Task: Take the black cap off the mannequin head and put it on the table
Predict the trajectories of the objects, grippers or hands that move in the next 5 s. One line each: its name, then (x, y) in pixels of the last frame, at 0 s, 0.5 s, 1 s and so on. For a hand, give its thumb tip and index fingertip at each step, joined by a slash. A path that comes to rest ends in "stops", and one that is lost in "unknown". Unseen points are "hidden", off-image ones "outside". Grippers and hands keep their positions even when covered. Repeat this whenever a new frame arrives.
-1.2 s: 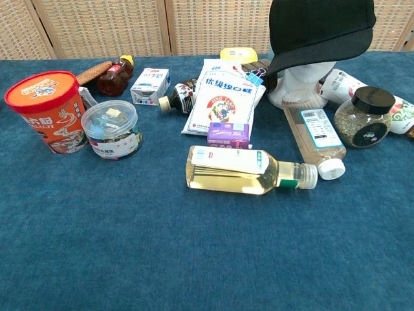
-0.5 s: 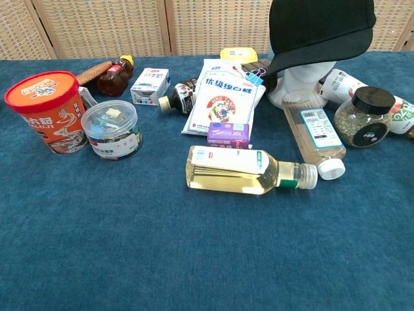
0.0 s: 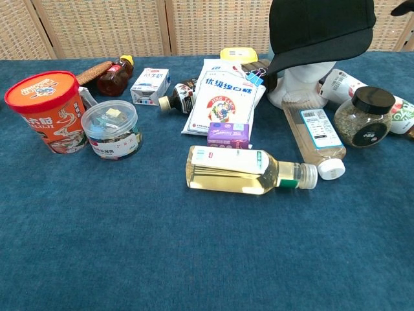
black baseball cap: (321, 27) (321, 27) (321, 27) (315, 21) (301, 0) hidden hidden (202, 15) (201, 44) (213, 67) (207, 87)
five-fingered robot hand: (413, 92)/(392, 14) (370, 84)/(344, 19) (342, 74)/(323, 32) (335, 49)/(326, 34) (336, 8)/(327, 0) outside outside outside (221, 52)/(201, 12) (257, 84)/(232, 12) outside

